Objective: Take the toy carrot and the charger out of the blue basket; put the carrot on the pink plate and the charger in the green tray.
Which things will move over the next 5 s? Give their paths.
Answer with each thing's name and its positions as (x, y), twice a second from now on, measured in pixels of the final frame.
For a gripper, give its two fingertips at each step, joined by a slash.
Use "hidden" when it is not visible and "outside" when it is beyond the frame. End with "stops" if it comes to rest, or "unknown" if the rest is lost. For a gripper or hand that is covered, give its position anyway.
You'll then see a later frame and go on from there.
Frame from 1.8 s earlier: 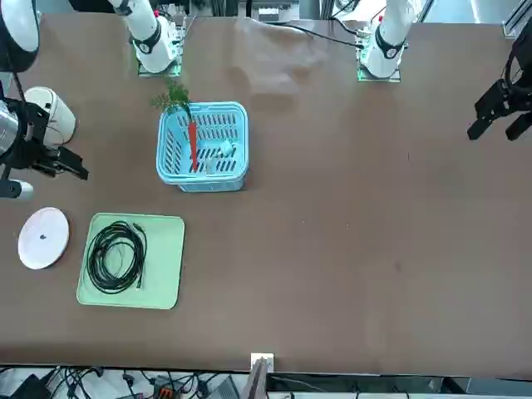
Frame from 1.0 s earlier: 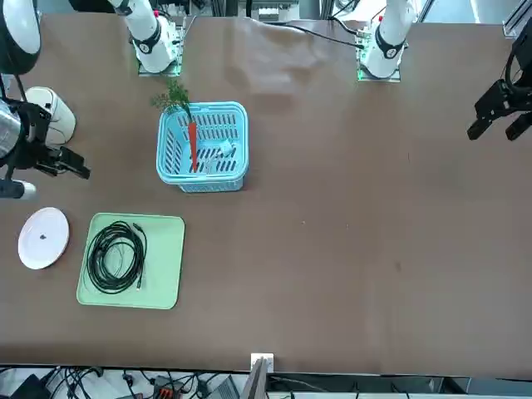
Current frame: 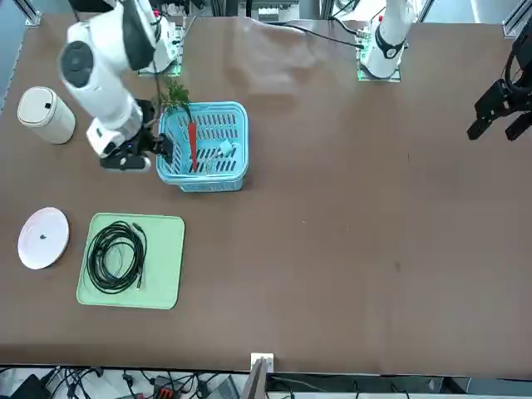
toy carrot: (188, 127) (188, 127) (188, 127) (188, 127) (188, 127) (188, 128) (188, 128) (189, 128) (186, 126) (182, 121) (170, 118)
left gripper: (170, 161)/(145, 161) (188, 150)/(167, 150) (195, 150)/(175, 150) (200, 148)/(182, 148) (201, 146)/(184, 146) (204, 144)/(188, 144) (209, 145)/(192, 144) (207, 144)/(194, 143) (201, 141)/(192, 141) (195, 138)/(186, 138) (183, 136)/(174, 136)

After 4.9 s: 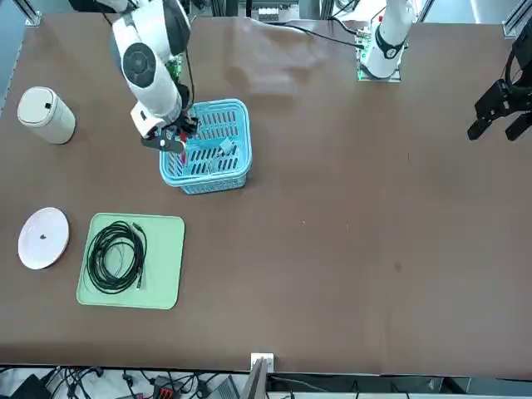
toy carrot: (178, 118) (146, 116) (98, 122) (47, 144) (25, 174) (16, 203) (20, 212) (23, 218) (25, 222) (28, 223) (37, 222)
left gripper: (190, 136)/(181, 136) (160, 139)/(151, 138) (116, 148)/(106, 147) (65, 168)/(54, 167) (40, 195)/(30, 194) (28, 219)/(18, 220) (30, 227)/(20, 227) (33, 231)/(22, 232) (36, 234)/(24, 235) (38, 236)/(24, 237) (42, 235)/(22, 236)

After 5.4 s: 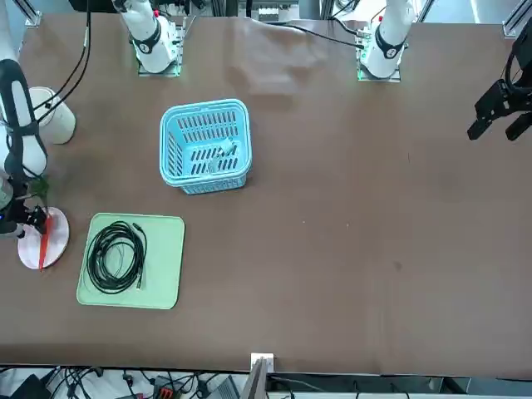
left gripper: (45, 234)/(21, 236) (42, 236)/(13, 240) (38, 230)/(8, 237) (56, 207)/(26, 210) (96, 184)/(65, 183) (155, 166)/(127, 165) (204, 163)/(182, 162) (211, 164)/(191, 162) (216, 163)/(198, 161) (223, 166)/(206, 165) (225, 167)/(209, 165)

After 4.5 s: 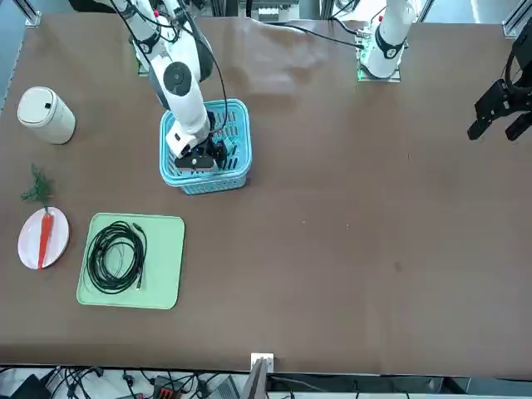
left gripper: (223, 166)/(206, 165) (225, 167)/(209, 165) (226, 167)/(212, 166) (228, 168)/(214, 166) (227, 168)/(214, 166) (224, 168)/(215, 167) (222, 168)/(217, 167) (222, 168)/(217, 167) (222, 168)/(217, 167) (219, 165)/(214, 164) (215, 161)/(210, 160)

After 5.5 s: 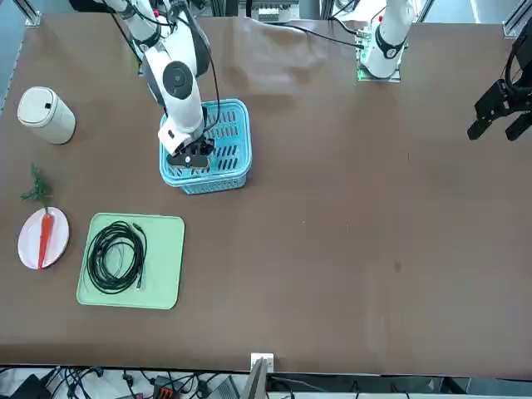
pale charger with cable: (210, 155) (201, 156) (185, 158) (164, 160) (138, 165) (121, 178) (123, 199) (131, 225) (140, 251) (148, 253) (150, 258)
left gripper: (209, 154)/(205, 153) (205, 150)/(199, 149) (190, 150)/(185, 150) (165, 155)/(159, 155) (135, 164)/(128, 163) (114, 179)/(107, 178) (117, 201)/(110, 201) (129, 227)/(122, 227) (141, 253)/(135, 253) (148, 257)/(142, 257) (151, 258)/(145, 258)

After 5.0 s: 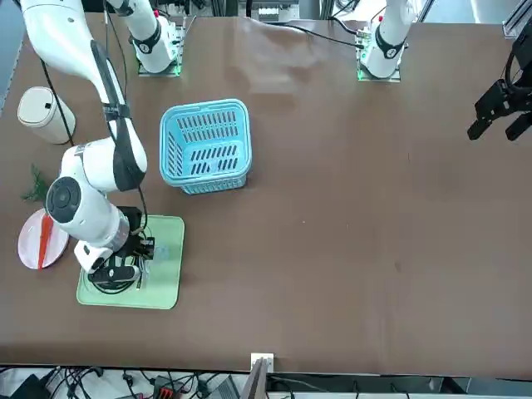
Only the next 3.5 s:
pale charger with cable: (150, 258) (150, 254) (143, 257) (141, 259) stops
left gripper: (151, 258)/(145, 258) (148, 259)/(141, 259) (143, 258)/(127, 259) (141, 256)/(119, 258) (140, 253)/(114, 256) (115, 214)/(82, 215) (99, 188)/(65, 188) (90, 171)/(56, 169)

